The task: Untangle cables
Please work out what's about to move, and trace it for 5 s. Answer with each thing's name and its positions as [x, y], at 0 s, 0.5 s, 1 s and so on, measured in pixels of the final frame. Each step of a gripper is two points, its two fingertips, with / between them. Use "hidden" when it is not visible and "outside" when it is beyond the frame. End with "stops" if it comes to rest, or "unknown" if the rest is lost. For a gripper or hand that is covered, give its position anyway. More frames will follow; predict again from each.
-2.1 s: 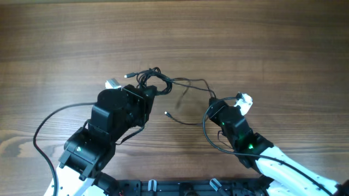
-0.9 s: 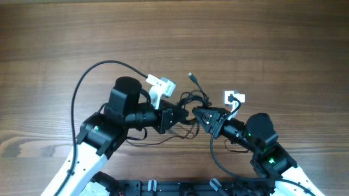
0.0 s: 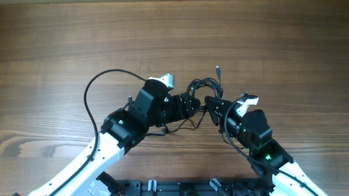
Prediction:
tangled black cables: [200, 102] [190, 106] [184, 109] [187, 106] [186, 106] [181, 103] [187, 106] [185, 105] [191, 108] [196, 110] [194, 106]
robot's left gripper: [183, 107]/[199, 102] [189, 100]/[189, 99] [179, 99]/[179, 99] [187, 110]/[193, 114] [185, 107]/[186, 107] [180, 101]/[180, 101] [187, 102]/[187, 102] [175, 95]/[176, 94] [192, 96]/[192, 96] [195, 97]/[195, 97] [185, 101]/[185, 101]
robot's right gripper: [206, 98]/[206, 99] [202, 99]/[204, 104] [194, 103]/[207, 98] [199, 104]/[199, 104] [198, 104]/[199, 104] [198, 106]/[210, 100] [205, 103]/[205, 103] [210, 105]/[210, 105] [217, 102]/[226, 105] [202, 102]/[215, 98] [214, 98]/[215, 98]

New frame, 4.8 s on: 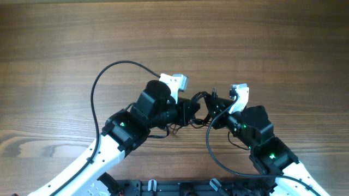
tangled black cables: [198, 111] [187, 99] [187, 97] [190, 100] [190, 99] [190, 103] [196, 99] [189, 101] [190, 105] [194, 109] [196, 113]
robot's left gripper: [198, 106]/[198, 106] [179, 89]/[179, 89] [182, 85]/[182, 85] [195, 91]/[195, 91] [192, 91]/[192, 91] [198, 94]/[198, 94] [196, 92]/[196, 92] [186, 92]/[186, 92] [204, 95]/[204, 95] [198, 103]/[198, 103] [197, 100]/[197, 100]
robot's right gripper: [208, 97]/[209, 97] [213, 106]/[223, 108] [202, 106]/[215, 112] [207, 102]/[219, 108] [207, 111]/[218, 115] [200, 100]/[212, 105] [212, 89]/[224, 97] [227, 85]/[239, 91] [220, 90]/[233, 91] [218, 96]/[228, 94] [213, 104]/[225, 102]

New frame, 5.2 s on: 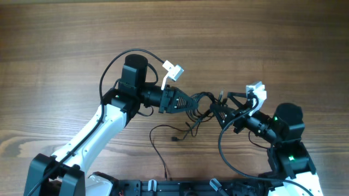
tangled black cables: [196, 115] [199, 122] [196, 116] [192, 111] [191, 110] [185, 103] [186, 89] [190, 87] [192, 88] [191, 86] [184, 88]
robot's left gripper: [197, 105]/[197, 105] [208, 120]/[208, 121] [202, 111]/[202, 111] [184, 97]/[197, 95] [202, 108]/[205, 109] [192, 94]/[192, 94] [190, 76]/[190, 76] [194, 76]/[194, 76] [193, 74]/[193, 74] [194, 72]/[194, 72] [179, 69]/[179, 69]
robot's right gripper: [211, 105]/[228, 94] [210, 103]/[210, 103] [212, 102]/[213, 102] [212, 103]/[213, 103] [212, 103]/[213, 103] [206, 108]/[219, 104] [201, 111]/[212, 106] [178, 107]/[191, 93] [173, 101]/[186, 88] [178, 92]/[178, 92] [189, 96]/[189, 96]

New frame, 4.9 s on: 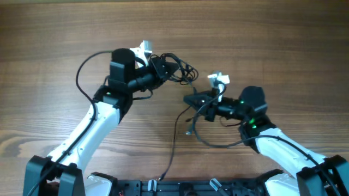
tangled black cables: [182, 85] [191, 100] [192, 103] [195, 104] [193, 98] [188, 99] [181, 100] [183, 102] [176, 101] [184, 96] [193, 95]
robot's left gripper: [178, 66]/[178, 66] [195, 89]/[195, 90] [188, 94]/[188, 95] [205, 92]/[205, 92] [199, 81]/[199, 81] [180, 68]/[180, 68] [159, 84]/[159, 84] [164, 89]/[164, 89] [153, 89]/[153, 89] [165, 87]/[165, 87] [177, 87]/[177, 87]
robot's right gripper: [185, 98]/[185, 98] [193, 97]/[193, 97] [194, 96]/[194, 96] [193, 102]/[193, 102] [214, 88]/[216, 87] [217, 94]/[221, 108] [189, 110]/[192, 101] [172, 113]/[190, 97] [170, 128]/[181, 106] [162, 118]/[179, 101] [177, 102]/[195, 90]

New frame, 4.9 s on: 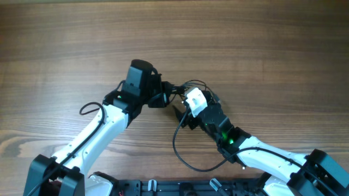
tangled black cables: [192, 95] [193, 97] [177, 99] [168, 96] [167, 97] [172, 97] [175, 96] [181, 99] [173, 90] [176, 87] [179, 87]
robot's left gripper: [173, 87]/[173, 87] [180, 84]/[180, 84] [163, 79]/[163, 79] [145, 83]/[145, 83] [143, 83]/[143, 83] [151, 86]/[151, 86] [153, 84]/[153, 84] [154, 84]/[154, 84] [148, 82]/[148, 82] [156, 85]/[156, 85] [160, 86]/[160, 86]
robot's right gripper: [174, 106]/[193, 91] [189, 96]/[190, 95] [175, 102]/[176, 102] [186, 94]/[186, 94] [176, 102]/[198, 95] [163, 109]/[183, 93] [168, 110]/[174, 106] [210, 110]/[211, 109] [204, 110]/[230, 113] [156, 116]/[172, 104] [158, 107]/[175, 97]

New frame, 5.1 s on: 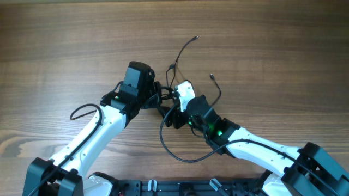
tangled black cables: [179, 87] [180, 86] [181, 86] [180, 88] [179, 90] [178, 90] [180, 88] [181, 85] [184, 80] [187, 75] [185, 79]
robot's left gripper: [161, 87]/[161, 87] [166, 89]/[166, 89] [170, 90]/[170, 90] [163, 86]/[163, 86] [150, 81]/[150, 81] [147, 80]/[147, 80] [158, 83]/[158, 83] [159, 82]/[159, 82] [152, 63]/[152, 63] [165, 60]/[165, 60] [176, 56]/[176, 56]
robot's right gripper: [159, 107]/[176, 97] [172, 93]/[179, 90] [174, 93]/[177, 92] [181, 102]/[181, 102] [204, 100]/[204, 100] [213, 96]/[230, 103] [173, 105]/[193, 89] [185, 93]/[186, 93] [237, 104]/[237, 104] [194, 90]/[217, 82] [190, 116]/[190, 116]

